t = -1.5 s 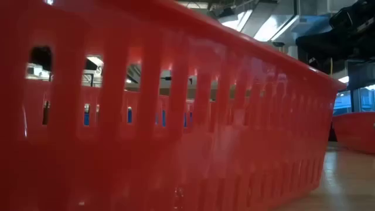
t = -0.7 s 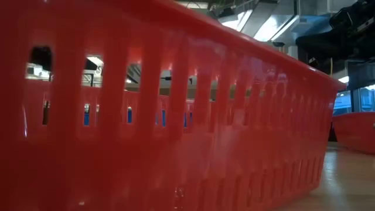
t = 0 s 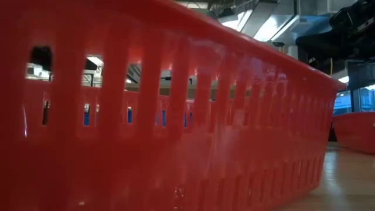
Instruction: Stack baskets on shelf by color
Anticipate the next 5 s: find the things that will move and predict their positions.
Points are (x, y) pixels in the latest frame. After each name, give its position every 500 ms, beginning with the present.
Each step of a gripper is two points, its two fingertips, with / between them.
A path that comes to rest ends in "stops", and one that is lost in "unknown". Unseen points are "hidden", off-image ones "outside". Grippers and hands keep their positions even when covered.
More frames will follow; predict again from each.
left gripper: (47, 70)/(62, 70) outside outside outside outside (48, 52)/(70, 52) (49, 58)/(71, 56) (47, 70)/(69, 69) (44, 84)/(66, 84) (41, 98)/(63, 98) (44, 105)/(60, 105)
right gripper: (296, 40)/(298, 44) (295, 39)/(297, 43) (295, 38)/(297, 42) (295, 38)/(296, 41) (295, 39)/(296, 42) (295, 39)/(296, 42) (295, 38)/(296, 42) (298, 36)/(300, 39) (302, 33)/(304, 37) (306, 30)/(308, 34) (306, 30)/(308, 34)

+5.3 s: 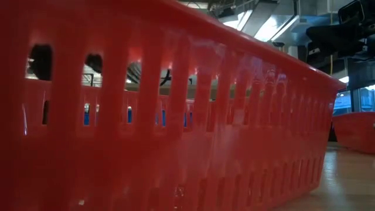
black slotted basket: (47, 114) (47, 114) (47, 108) (42, 62) hidden (132, 55) (138, 65) (140, 69) (141, 71) stops
left gripper: (45, 108)/(59, 108) (47, 110)/(54, 110) (46, 101)/(53, 101) (42, 50)/(49, 50) outside outside outside outside outside outside outside
right gripper: (306, 30)/(308, 34) (306, 30)/(308, 34) (303, 38)/(305, 42) (298, 25)/(300, 28) (289, 32)/(292, 34) stops

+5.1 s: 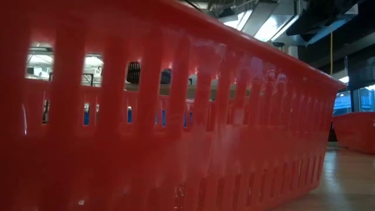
red slotted basket: hidden hidden hidden hidden hidden hidden hidden hidden hidden (233, 79) (224, 66)
right gripper: (287, 32)/(289, 35) (287, 32)/(289, 35) (287, 32)/(289, 35) (280, 25)/(283, 28) (287, 25)/(285, 12) (275, 46)/(268, 26) (267, 67)/(246, 57) (258, 91)/(237, 86) (248, 105)/(235, 102) (238, 85)/(232, 84) (226, 59)/(221, 58)

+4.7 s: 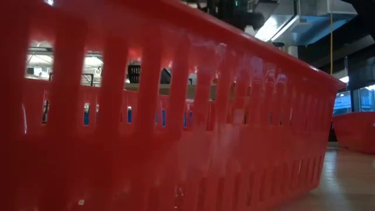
red slotted basket: (233, 79) (218, 58) (202, 37) (190, 28) (187, 62) (187, 74) (186, 76) (185, 77) stops
right gripper: (234, 70)/(229, 69) (221, 51)/(216, 50) (207, 32)/(203, 31) (196, 26)/(191, 25) (191, 55)/(186, 54) (191, 67)/(186, 66) (194, 67)/(183, 66) (198, 63)/(182, 61) (202, 54)/(184, 53) (200, 58)/(185, 56) (189, 63)/(179, 62)

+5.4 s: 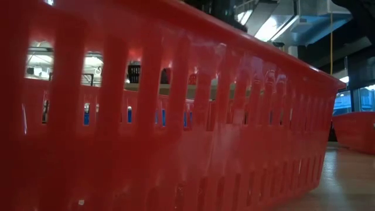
blue slotted basket: (161, 119) (161, 119) (161, 119) (161, 119) (161, 119) (161, 119) (166, 116) (183, 92) (201, 62) (220, 32) hidden
right gripper: (189, 62)/(179, 61) (191, 55)/(178, 54) (193, 48)/(177, 47) (197, 71)/(179, 66) (204, 98)/(184, 96) (193, 110)/(181, 108) (188, 107)/(182, 106) (200, 82)/(195, 81) (215, 53)/(210, 51) (231, 23)/(226, 21) (244, 47)/(238, 45)

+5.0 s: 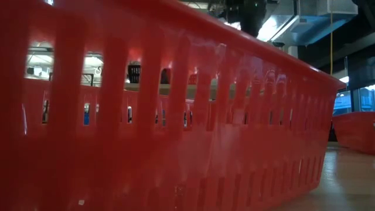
right gripper: (244, 47)/(238, 45) (230, 52)/(224, 50) (220, 49)/(214, 47) (215, 48)/(210, 46) (219, 48)/(205, 46) (224, 35)/(210, 31) (220, 21)/(207, 18) outside outside outside outside

